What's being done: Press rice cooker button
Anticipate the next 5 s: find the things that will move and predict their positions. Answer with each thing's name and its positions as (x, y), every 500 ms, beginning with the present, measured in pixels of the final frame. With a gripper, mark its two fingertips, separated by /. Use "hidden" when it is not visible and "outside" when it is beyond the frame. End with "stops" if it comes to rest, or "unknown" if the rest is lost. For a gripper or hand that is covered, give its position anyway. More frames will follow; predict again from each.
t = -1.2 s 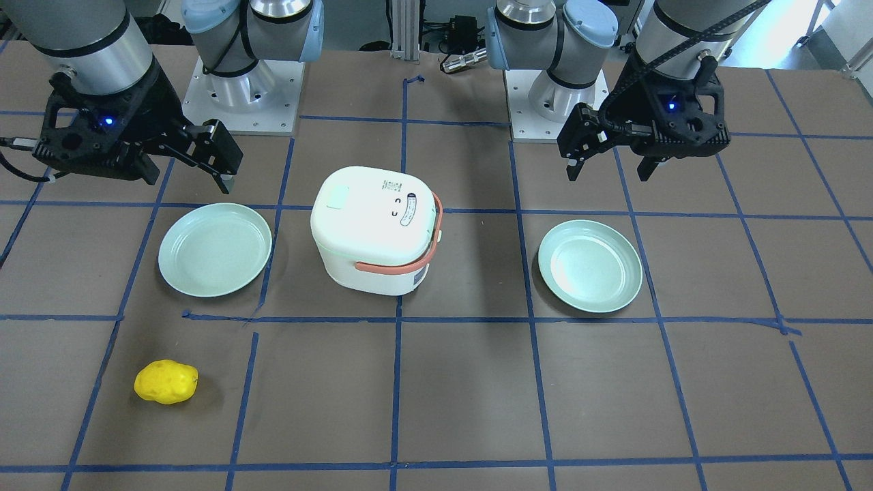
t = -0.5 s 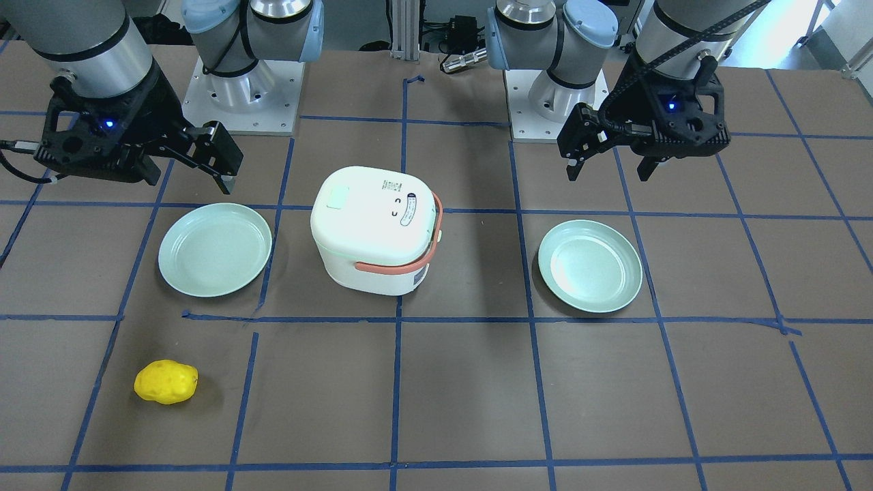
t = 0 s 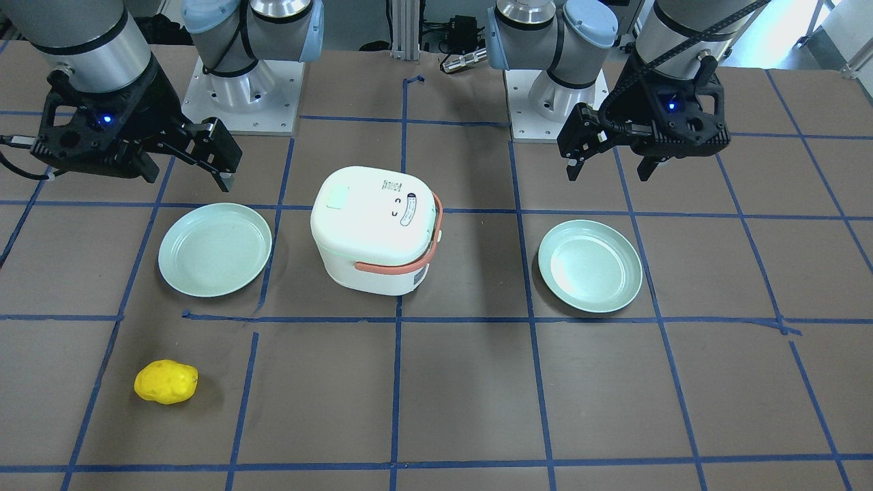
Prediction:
robot's right gripper: (227, 185)/(157, 174) (227, 184)/(157, 173) (248, 187)/(185, 174) (281, 180)/(264, 176) (311, 179)/(311, 179) (329, 183)/(329, 183) stops

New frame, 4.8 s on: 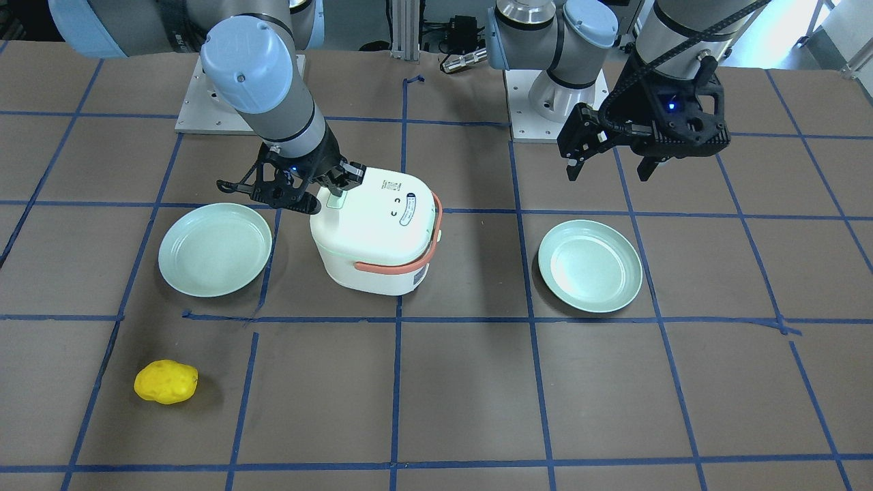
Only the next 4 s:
robot's right gripper: (331, 181)/(331, 181) (331, 180)/(331, 180) (332, 184)/(329, 184) (311, 202)/(280, 192) (273, 207)/(208, 192) (238, 206)/(169, 195) (209, 205)/(136, 197) (195, 187)/(121, 180) (203, 180)/(130, 173)

